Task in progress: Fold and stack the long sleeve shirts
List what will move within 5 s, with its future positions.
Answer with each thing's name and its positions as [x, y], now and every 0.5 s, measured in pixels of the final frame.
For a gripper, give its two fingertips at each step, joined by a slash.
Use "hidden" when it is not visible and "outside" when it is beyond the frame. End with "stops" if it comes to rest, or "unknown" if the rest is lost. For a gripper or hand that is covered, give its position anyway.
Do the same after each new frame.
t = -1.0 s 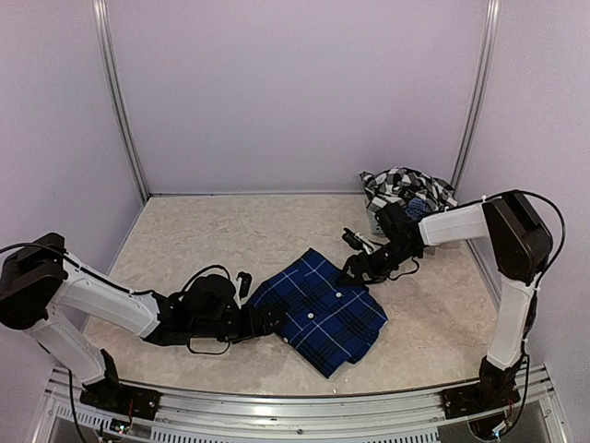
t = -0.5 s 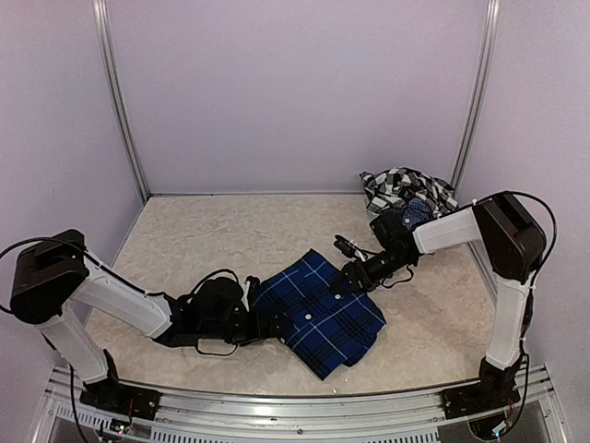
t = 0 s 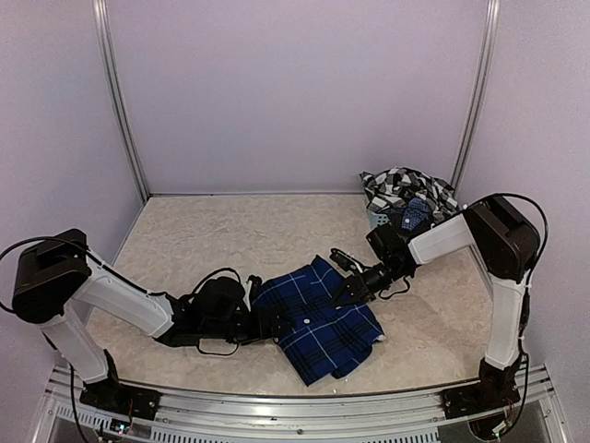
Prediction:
blue plaid shirt: [319, 317] [361, 298] [402, 279] [396, 287] [364, 308] [359, 309] [355, 310] [346, 310] [337, 311] [328, 311] [296, 298]
robot's left gripper: [270, 330]/[293, 323] [232, 295]/[261, 285] [223, 291]/[253, 281] [217, 287]/[248, 277] [209, 284]/[239, 273] [205, 284]/[235, 274] [206, 280]/[236, 269] [237, 293]/[261, 281] [265, 316]/[290, 304] [255, 318]/[280, 304] [210, 320]/[236, 303]
robot's right gripper: [331, 304]/[332, 304] [387, 240]/[389, 240] [427, 228]/[429, 227] [358, 277]/[362, 274] [317, 311]/[337, 292] [319, 343]/[340, 321] [304, 315]/[333, 293] [362, 285]/[391, 278] [370, 300]/[397, 296] [350, 331]/[376, 332] [255, 330]/[281, 328]

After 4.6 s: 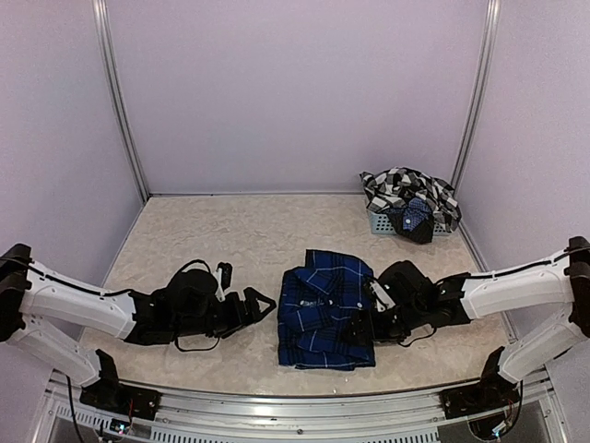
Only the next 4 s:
blue plaid shirt: [326, 311] [288, 295] [263, 284] [263, 284] [260, 285] [249, 282] [236, 279] stops
robot's left gripper: [249, 318]/[274, 304] [206, 320]/[232, 304] [195, 302]/[225, 287] [198, 297]/[223, 283] [208, 291]/[220, 283] [185, 266]/[197, 258] [161, 245]/[187, 230] [154, 197]/[186, 184] [136, 199]/[166, 185]
robot's right gripper: [342, 337]/[368, 337] [246, 326]/[271, 323] [292, 261]/[318, 256] [306, 272]/[329, 267] [301, 294]/[313, 292] [268, 305]/[280, 302] [293, 281]/[319, 274] [367, 224]/[402, 216] [391, 210]/[429, 202]

